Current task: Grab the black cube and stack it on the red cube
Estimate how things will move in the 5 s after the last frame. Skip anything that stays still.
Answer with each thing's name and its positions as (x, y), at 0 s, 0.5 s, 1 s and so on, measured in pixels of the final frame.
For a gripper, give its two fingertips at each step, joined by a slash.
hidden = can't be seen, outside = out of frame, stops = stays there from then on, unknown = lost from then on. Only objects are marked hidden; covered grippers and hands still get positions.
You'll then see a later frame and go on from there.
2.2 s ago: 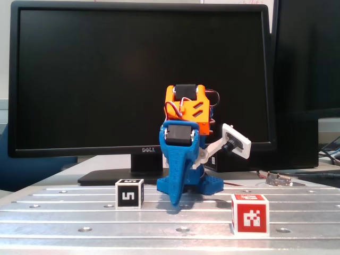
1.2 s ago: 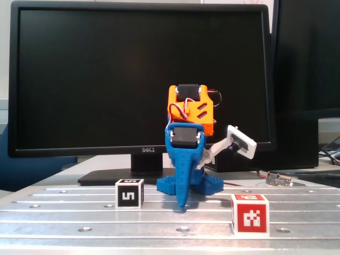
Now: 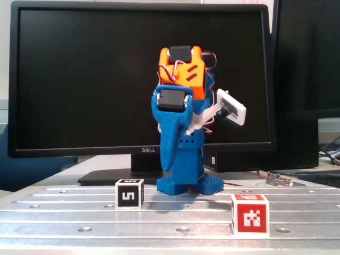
blue robot gripper: (166, 171)/(167, 169) (132, 163)/(133, 161) (126, 163)/(128, 161) (129, 171)/(132, 167) (128, 178)/(132, 174) (127, 187)/(132, 182) (129, 195)/(134, 190) (127, 198)/(134, 193) stops

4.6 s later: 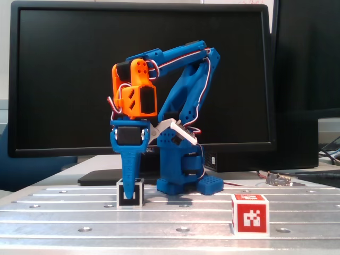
black cube with white markers: (130, 193) (130, 192) (127, 183) (143, 167) (169, 158) (210, 158) (240, 163) (249, 172) (251, 175) (252, 179) (252, 181)
blue robot gripper: (129, 198)/(133, 194) (129, 198)/(133, 193) (126, 187)/(130, 184) (144, 169)/(143, 167) (171, 160)/(169, 159) (211, 162)/(209, 160) (241, 167)/(237, 165) (250, 178)/(246, 174) (253, 180)/(248, 176) (255, 184)/(249, 180) (255, 190)/(249, 184)

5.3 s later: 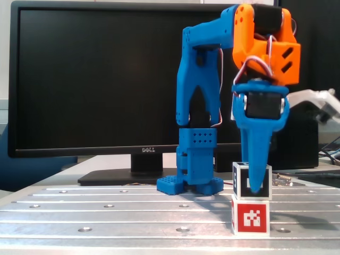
blue robot gripper: (256, 192)/(249, 184) (252, 175)/(244, 167) (238, 148)/(231, 143) (212, 143)/(208, 140) (182, 151)/(182, 149) (184, 165)/(184, 163) (182, 175)/(182, 173) (183, 185)/(183, 183) (183, 194)/(183, 191) (183, 200)/(183, 197) (183, 200)/(183, 198)

